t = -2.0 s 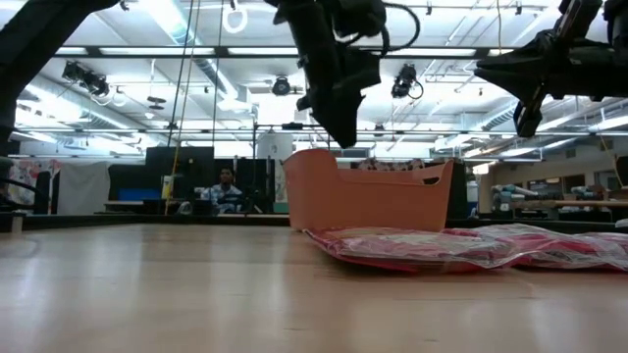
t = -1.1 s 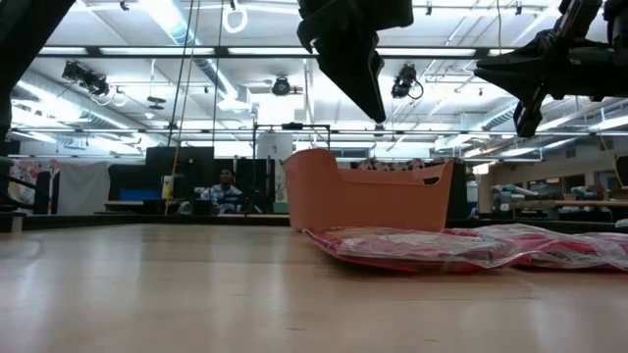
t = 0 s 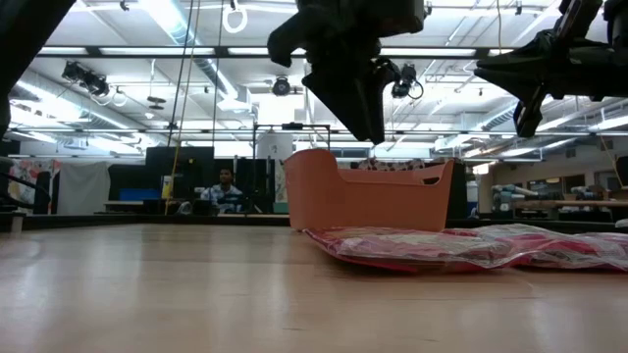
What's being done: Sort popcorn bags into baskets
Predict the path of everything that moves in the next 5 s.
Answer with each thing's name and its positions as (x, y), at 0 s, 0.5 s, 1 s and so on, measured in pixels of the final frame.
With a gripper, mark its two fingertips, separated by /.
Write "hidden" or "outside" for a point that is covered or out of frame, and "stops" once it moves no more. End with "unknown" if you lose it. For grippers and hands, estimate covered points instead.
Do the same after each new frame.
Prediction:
red popcorn bag in clear wrap: (416, 249) (416, 249) (416, 249) (416, 249) (416, 249) (419, 249) (425, 249) (428, 247) (416, 244) (385, 242) (379, 241)
robot's left gripper: (383, 143)/(370, 142) (380, 143)/(368, 142) (376, 144)/(365, 142) (355, 177)/(327, 174) (350, 216)/(319, 222) (335, 236)/(303, 248) (349, 230)/(317, 245) (356, 248)/(331, 261) (352, 205)/(351, 206) (403, 93)/(403, 93) (388, 157)/(385, 158)

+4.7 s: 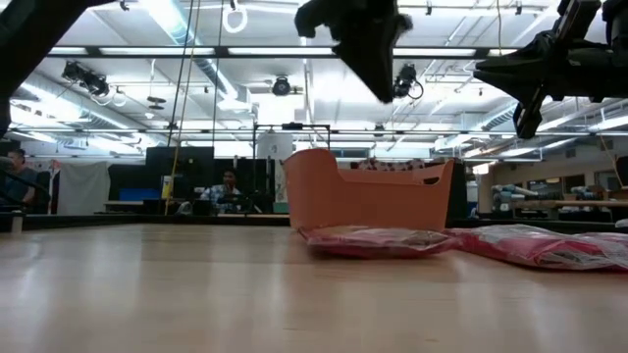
red popcorn bag in clear wrap: (379, 241) (379, 241) (379, 241) (381, 241) (387, 241) (393, 238) (388, 221) (397, 178) (411, 128) (409, 126) (398, 150)
robot's left gripper: (392, 101)/(391, 101) (405, 170)/(401, 174) (407, 157)/(376, 166) (350, 218)/(310, 249) (347, 228)/(320, 255) (354, 247)/(333, 276) (342, 257)/(341, 258) (372, 119)/(372, 119) (386, 60)/(386, 60) (393, 57)/(393, 57) (394, 107)/(394, 107)

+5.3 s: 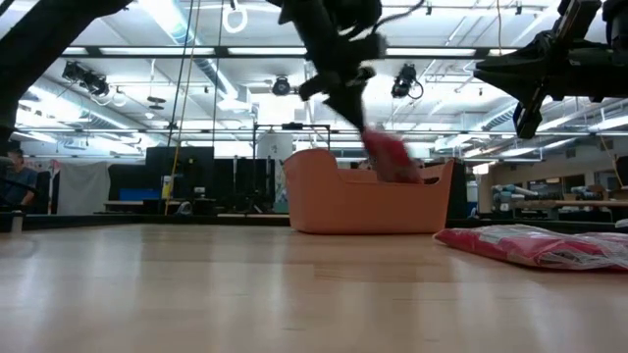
red popcorn bag in clear wrap: (538, 246) (538, 246) (538, 246) (539, 246) (541, 246) (485, 206) (430, 166) (384, 139) (378, 162) (371, 185) (371, 185)
robot's left gripper: (368, 131)/(367, 131) (330, 145)/(328, 149) (391, 131)/(383, 136) (467, 182)/(444, 206) (478, 231)/(452, 254) (444, 213)/(443, 213) (389, 106)/(389, 105) (354, 122)/(354, 122) (333, 147)/(335, 144) (339, 158)/(342, 154) (381, 133)/(381, 137)

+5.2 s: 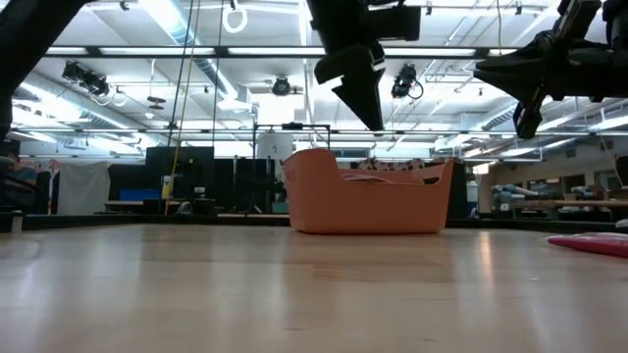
red popcorn bag in clear wrap: hidden hidden hidden hidden hidden hidden hidden hidden hidden (508, 126) (366, 60)
red popcorn bag in clear wrap: (613, 245) (613, 245) (613, 245) (613, 245) (613, 245) (613, 245) (613, 245) (613, 245) (603, 247) (592, 248) (592, 248)
robot's left gripper: (381, 129)/(381, 131) (326, 133)/(325, 135) (306, 69)/(307, 69) (273, 39)/(274, 38) (251, 27)/(252, 26) (253, 36)/(254, 35) (254, 41)/(255, 40) (254, 44)/(255, 43) (254, 44)/(255, 43) (254, 48)/(255, 47) (254, 49)/(255, 48)
robot's right gripper: (473, 68)/(472, 74) (474, 59)/(472, 65) (474, 44)/(471, 50) (469, 97)/(467, 103) (560, 141)/(554, 145) outside outside outside outside (466, 44)/(466, 44) (368, 2)/(368, 2)

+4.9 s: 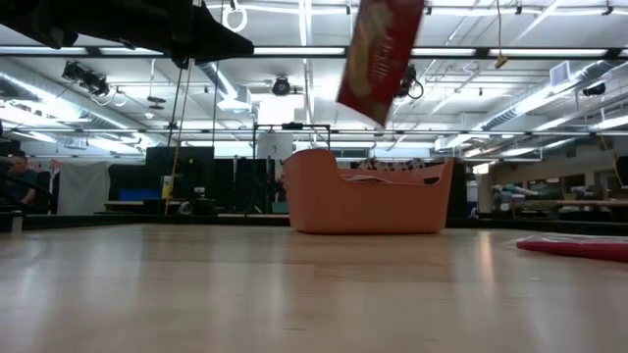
red popcorn bag in clear wrap: (382, 54) (344, 97) (350, 136) (372, 161) (381, 178) stops
robot's right gripper: outside (340, 45)/(340, 45) (367, 109)/(367, 109) (394, 128)/(394, 127) (415, 133)/(419, 134) (475, 156)/(471, 156) (546, 172)/(534, 176) (517, 234)/(500, 225) (525, 247)/(511, 239) (520, 236)/(520, 236) outside

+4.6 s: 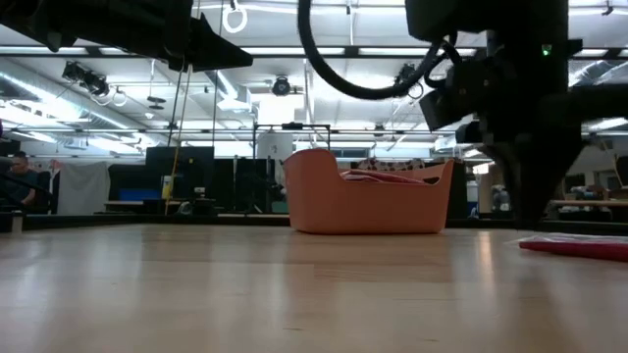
red popcorn bag in clear wrap: (593, 247) (593, 247) (593, 247) (593, 247) (593, 247) (587, 225) (558, 188) (435, 103) (349, 80) (341, 137) (368, 155)
robot's left gripper: (252, 60)/(253, 59) (252, 61)/(253, 60) (253, 57)/(254, 56) (245, 76)/(247, 76) stops
robot's right gripper: (527, 227)/(526, 227) outside outside/(617, 219) (506, 237)/(482, 224) (538, 267)/(514, 254) (531, 257)/(530, 256) (486, 178)/(486, 178) (376, 52)/(376, 52) (335, 29)/(335, 29) (333, 91)/(334, 91) (367, 124)/(368, 123)

